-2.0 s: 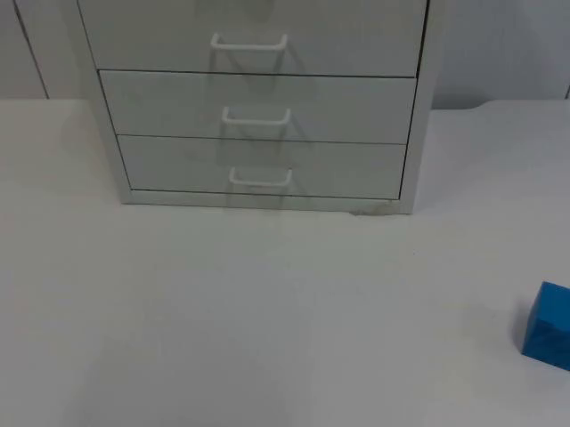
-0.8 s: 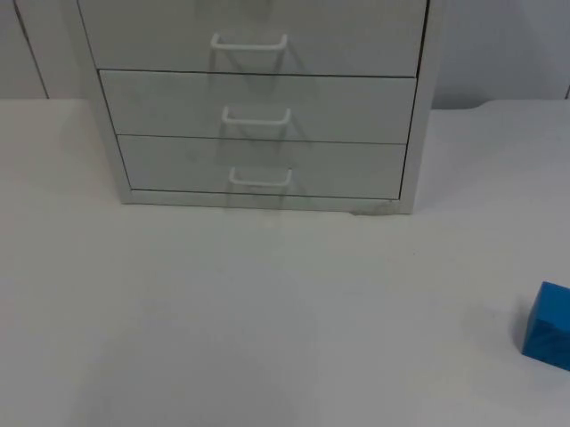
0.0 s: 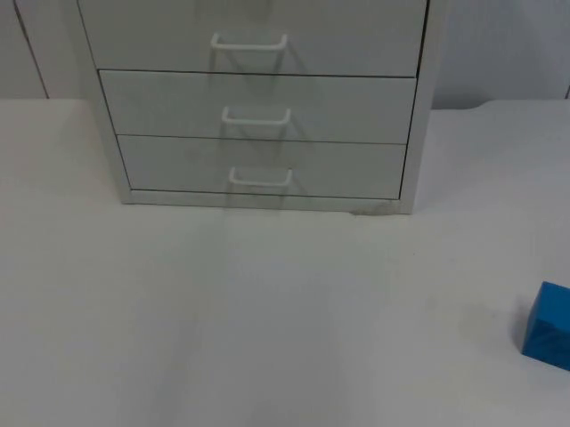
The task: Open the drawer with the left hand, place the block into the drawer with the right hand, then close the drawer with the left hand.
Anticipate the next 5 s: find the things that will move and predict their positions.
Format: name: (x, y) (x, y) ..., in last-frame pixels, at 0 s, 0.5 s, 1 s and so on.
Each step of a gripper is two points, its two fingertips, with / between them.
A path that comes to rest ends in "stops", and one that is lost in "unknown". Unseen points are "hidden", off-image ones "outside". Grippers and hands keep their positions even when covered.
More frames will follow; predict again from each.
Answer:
robot's left gripper: outside outside outside outside (20, 94)/(43, 206) (76, 148)/(87, 252) (75, 133)/(89, 236) (97, 158)/(101, 259) (155, 220)/(139, 316) (218, 187)/(212, 274) (257, 179)/(253, 260)

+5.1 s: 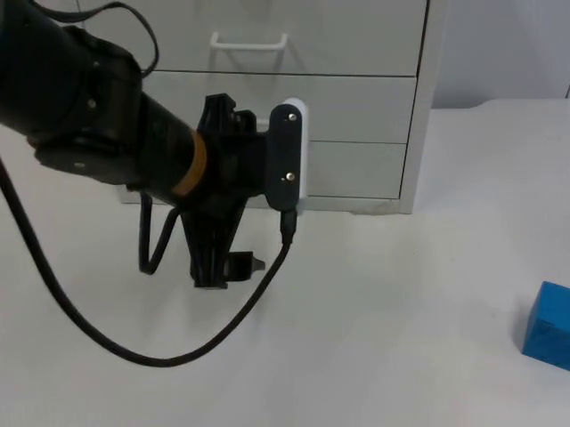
white drawer with handle: (262, 167) (262, 167) (262, 167) (262, 167) (262, 167) (262, 168) (262, 169) (261, 171) (261, 175) (259, 183) (257, 197)
robot's left gripper: (260, 180)/(256, 260) (274, 175)/(270, 250) (246, 178)/(244, 232) (254, 178)/(255, 217) (254, 181)/(256, 219) (255, 194)/(256, 200) (254, 193)/(254, 199) (255, 196)/(256, 202) (251, 208)/(252, 214) (253, 212)/(253, 218) (246, 253)/(246, 257)

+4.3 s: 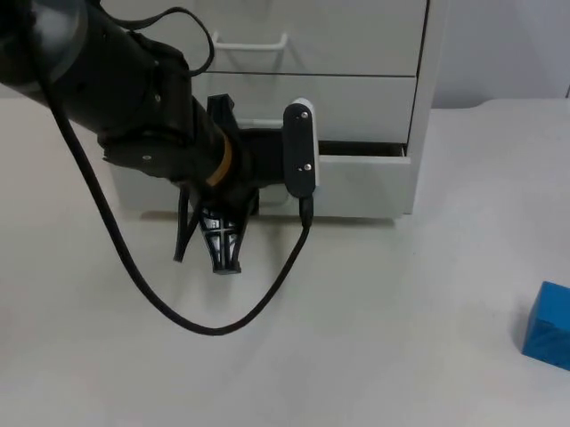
white drawer with handle: (260, 178) (258, 192) (256, 207) (254, 221) (252, 227) (251, 232) (250, 236) stops
robot's left gripper: (252, 209)/(253, 215) (248, 241)/(248, 246) (240, 276)/(240, 281) (234, 296)/(234, 301) (225, 319)/(224, 324) (226, 333)/(226, 337) (228, 345)/(227, 349) (229, 340)/(228, 355) (234, 331)/(232, 396) (214, 295)/(219, 372) (245, 187)/(275, 281)

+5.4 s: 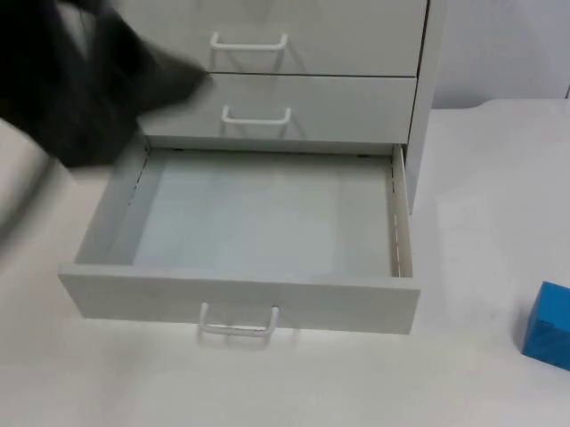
robot's left gripper: outside/(150, 52) outside outside outside outside outside outside outside outside outside outside
robot's right gripper: outside outside outside outside outside outside (547, 251)/outside (524, 301)/outside (522, 298)/outside (523, 312)/outside (514, 336)/outside

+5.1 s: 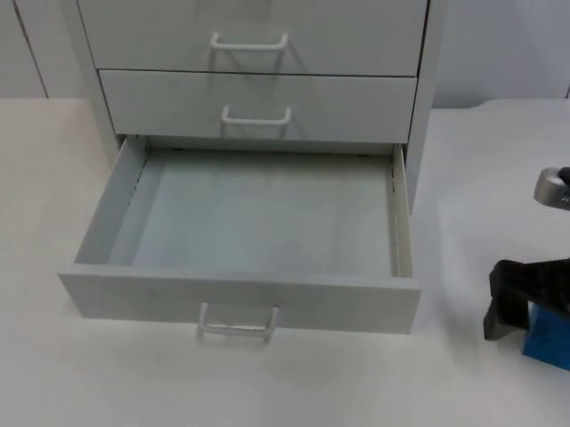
blue block: (554, 326) (554, 325) (552, 324) (512, 228) (449, 145) (296, 117) (266, 188) (265, 220) (281, 220) (283, 225) (283, 226)
robot's right gripper: (513, 334)/outside (502, 308)/outside (542, 312)/outside (533, 277)/outside (406, 89)/(459, 79) (264, 122)/(302, 102) (251, 194)/(279, 166) (251, 229)/(278, 203) (271, 224)/(299, 200) (258, 242)/(309, 198) (223, 115)/(296, 78)

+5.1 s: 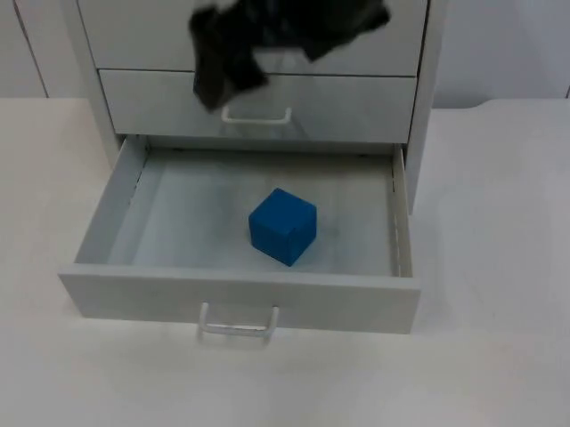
robot's left gripper: outside outside outside outside outside outside outside outside (4, 28)/(45, 147) (77, 126)/(105, 236) (66, 143)/(127, 239)
robot's right gripper: (228, 61)/(310, 31) outside outside outside outside outside stops

